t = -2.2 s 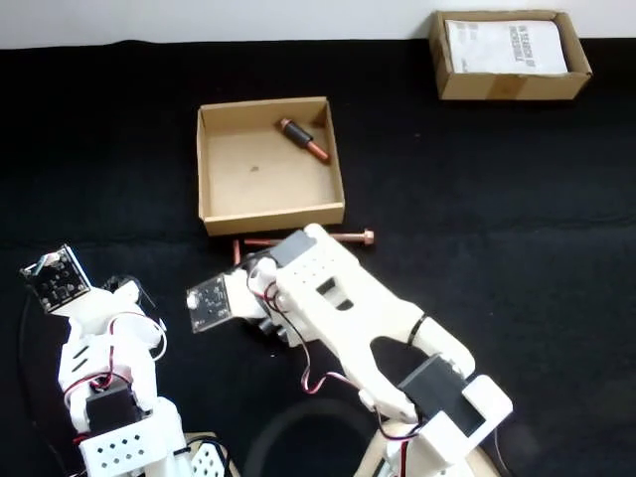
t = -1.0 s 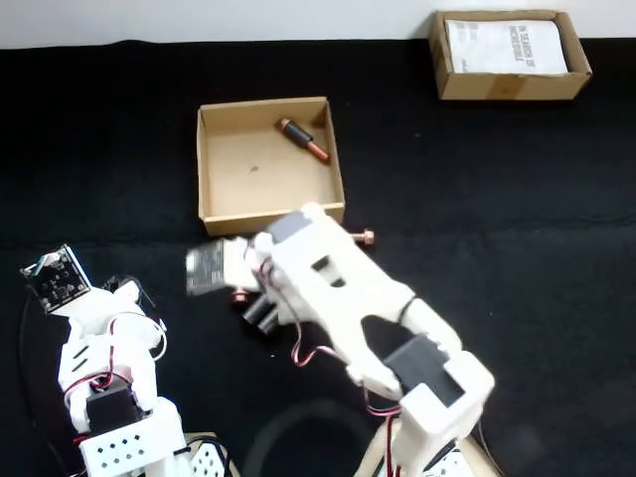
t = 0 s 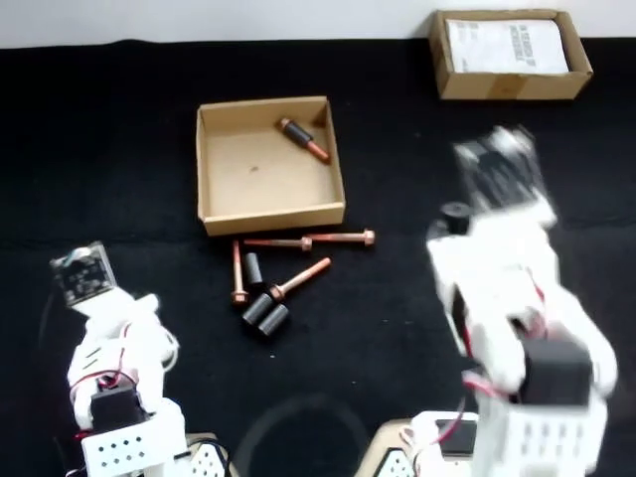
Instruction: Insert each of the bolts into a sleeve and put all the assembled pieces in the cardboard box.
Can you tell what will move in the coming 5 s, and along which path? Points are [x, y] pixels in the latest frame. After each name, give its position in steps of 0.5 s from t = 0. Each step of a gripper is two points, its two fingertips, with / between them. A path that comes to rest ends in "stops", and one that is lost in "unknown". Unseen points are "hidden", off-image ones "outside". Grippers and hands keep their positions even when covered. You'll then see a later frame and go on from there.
copper bolt: [340, 237] [340, 237] [340, 237] [340, 237] [340, 237] [340, 237] [340, 237] hidden [341, 217] [331, 157] [299, 99]
black sleeve: [456, 218] [607, 294] hidden hidden hidden hidden hidden hidden hidden [452, 246] [409, 242]
left gripper: [127, 303]/[136, 302] [172, 279]/[183, 279] [233, 260]/[238, 268] [293, 241]/[292, 257] [354, 223]/[347, 245] [355, 224]/[346, 259] [355, 225]/[348, 251] [357, 228]/[353, 248] [353, 209]/[354, 220] [334, 133]/[343, 144] [291, 72]/[309, 79]
right gripper: [443, 223]/[470, 218] [592, 288]/[618, 302] [607, 297]/[624, 313] [621, 307]/[630, 325] [634, 316]/[634, 336] [634, 313]/[634, 333] [634, 313]/[634, 333] [634, 313]/[634, 333] [611, 304]/[615, 322] [487, 258]/[508, 267] [394, 237]/[421, 240]

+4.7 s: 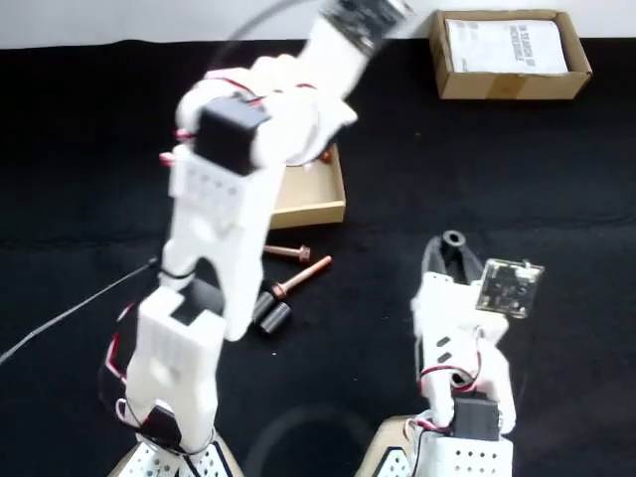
copper bolt: [327, 132] [275, 83] [272, 146] [296, 186] [339, 191] [351, 196] [363, 209] [367, 223] [377, 219] [387, 216] [394, 214]
black sleeve: [452, 246] [395, 241] [375, 245] [362, 247] [362, 247] [362, 247] [362, 248] [366, 245] [376, 233] [386, 221] [393, 214]
left gripper: [327, 103]/[339, 114] [261, 57]/[285, 63] [256, 121]/[280, 127] [279, 161]/[303, 167] [323, 165]/[345, 171] [335, 169]/[358, 174] [348, 180]/[371, 187] [330, 201]/[350, 207] [282, 208]/[299, 212] [234, 215]/[248, 217] [193, 230]/[205, 230]
right gripper: [437, 240]/[465, 245] [380, 236]/[406, 238] [359, 241]/[387, 242] [346, 245]/[375, 243] [345, 245]/[374, 243] [345, 245]/[373, 243] [345, 246]/[372, 244] [349, 241]/[376, 239] [360, 228]/[388, 226] [370, 215]/[400, 213] [363, 205]/[389, 200]

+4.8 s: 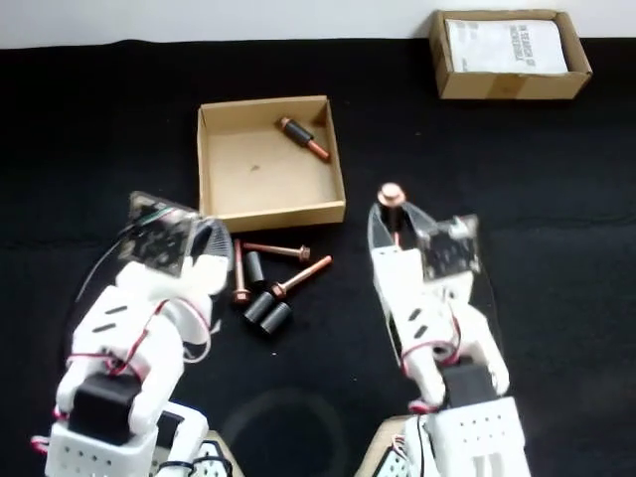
copper bolt: [394, 214] hidden hidden hidden [311, 164] stops
black sleeve: [393, 214] hidden hidden hidden [304, 157] stops
left gripper: [206, 220]/[218, 221] [174, 245]/[185, 245] [143, 270]/[153, 269] [143, 270]/[153, 269] [145, 270]/[155, 269] [132, 269]/[142, 268] [123, 268]/[133, 267] [121, 269]/[131, 268] [118, 269]/[128, 268] [148, 272]/[158, 271] [193, 252]/[207, 251]
right gripper: [377, 207]/[406, 205] [342, 202]/[363, 192] [307, 197]/[319, 179] [297, 173]/[315, 147] [300, 212]/[318, 189] [285, 309]/[287, 282] [284, 330]/[271, 306] [282, 329]/[269, 309] [281, 328]/[270, 310] [293, 266]/[297, 249] [318, 239]/[333, 226]

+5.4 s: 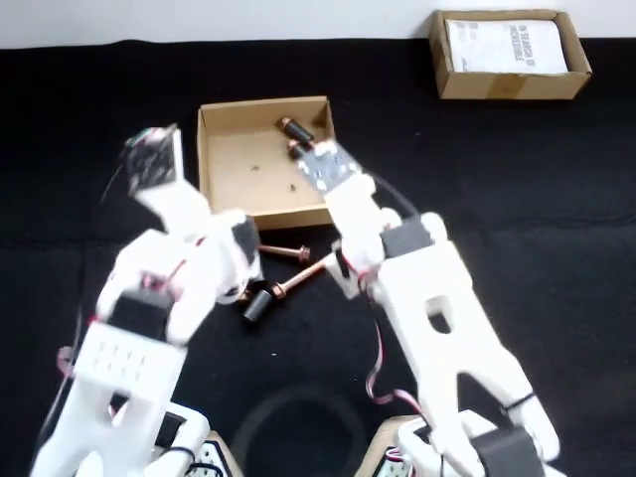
copper bolt: [301, 277] [301, 277] [301, 277] [291, 270] [280, 263] [276, 260] [276, 260] [276, 260] [275, 260] [268, 252] [259, 203]
copper bolt: [278, 250] hidden hidden hidden [279, 230] stops
black sleeve: [253, 268] hidden hidden hidden hidden hidden hidden hidden hidden hidden [231, 241]
left gripper: [227, 222]/[244, 221] [249, 250]/[272, 256] [272, 279]/[299, 291] [264, 264]/[291, 266] [256, 249]/[283, 241] [252, 246]/[276, 234] [251, 249]/[271, 238] [251, 252]/[267, 243] [253, 250]/[264, 243] [250, 237]/[263, 230] [248, 183]/[265, 179]
right gripper: [341, 251]/[360, 241] [338, 261]/[357, 250] [335, 271]/[355, 259] [335, 275]/[355, 263] [336, 278]/[356, 266] [336, 279]/[356, 267] [335, 278]/[355, 266] [334, 276]/[354, 264] [333, 268]/[354, 256] [339, 256]/[361, 245] [315, 224]/[340, 214]

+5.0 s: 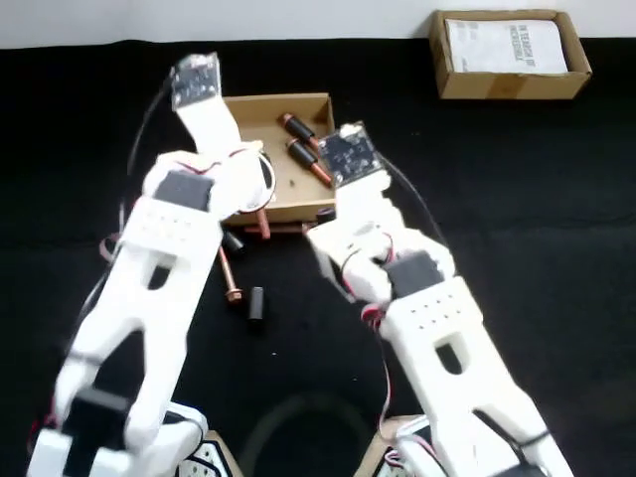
copper bolt: [259, 203] [284, 195] [308, 187] [322, 188] [320, 201] [320, 219] [327, 242] [356, 232] [339, 195] hidden hidden
black sleeve: [327, 219] [325, 225] [323, 232] [322, 237] [323, 239] [326, 240] [329, 244] [355, 227] [335, 193] hidden hidden
left gripper: [248, 183]/[265, 179] [272, 173]/[291, 173] [295, 164]/[316, 167] [308, 163]/[330, 168] [305, 177]/[328, 182] [306, 195]/[329, 200] [301, 209]/[338, 228] [272, 212]/[310, 226] [179, 229]/[189, 229] [169, 252]/[180, 253] [175, 254]/[185, 255]
right gripper: [315, 224]/[340, 214] [313, 230]/[337, 219] [311, 237]/[334, 224] [311, 241]/[334, 228] [313, 243]/[336, 230] [316, 243]/[339, 231] [318, 245]/[342, 234] [339, 224]/[367, 218] [325, 194]/[348, 182] [311, 174]/[326, 157] [289, 179]/[305, 160]

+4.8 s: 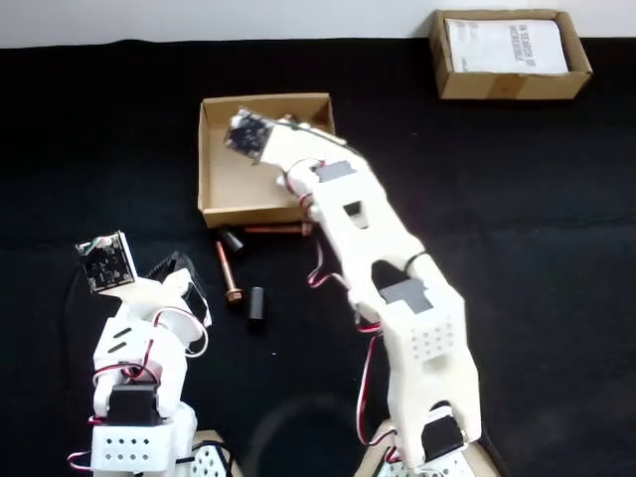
left gripper: [175, 254]/[185, 255] [175, 254]/[185, 255] [163, 256]/[174, 256] [140, 263]/[150, 262] [118, 271]/[128, 270] [116, 271]/[126, 270] [117, 272]/[127, 271] [117, 273]/[127, 272] [118, 274]/[128, 273] [136, 285]/[146, 285] [158, 283]/[168, 283]
right gripper: [292, 176]/[305, 159] [285, 184]/[306, 161] [269, 206]/[294, 190] [251, 247]/[280, 237] [242, 294]/[274, 289] [243, 304]/[270, 300] [292, 255]/[318, 252] [354, 193]/[378, 191] [415, 131]/[439, 130] [570, 129]/[596, 123] [628, 231]/[634, 244]

